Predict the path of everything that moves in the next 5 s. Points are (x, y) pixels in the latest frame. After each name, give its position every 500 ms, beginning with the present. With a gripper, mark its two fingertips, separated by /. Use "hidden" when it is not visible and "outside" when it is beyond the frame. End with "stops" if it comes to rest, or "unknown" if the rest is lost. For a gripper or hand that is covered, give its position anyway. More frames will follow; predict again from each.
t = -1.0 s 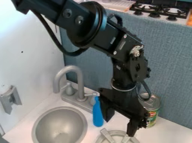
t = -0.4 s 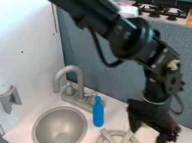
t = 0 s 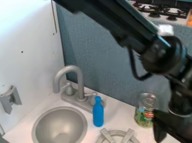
green toy: hidden hidden hidden hidden hidden hidden hidden hidden (124, 142) (114, 141) (117, 142)
black robot gripper: (158, 142)/(185, 142) outside outside outside outside outside outside outside (122, 140)/(128, 142) (111, 138)/(116, 141) (115, 139)/(119, 141)

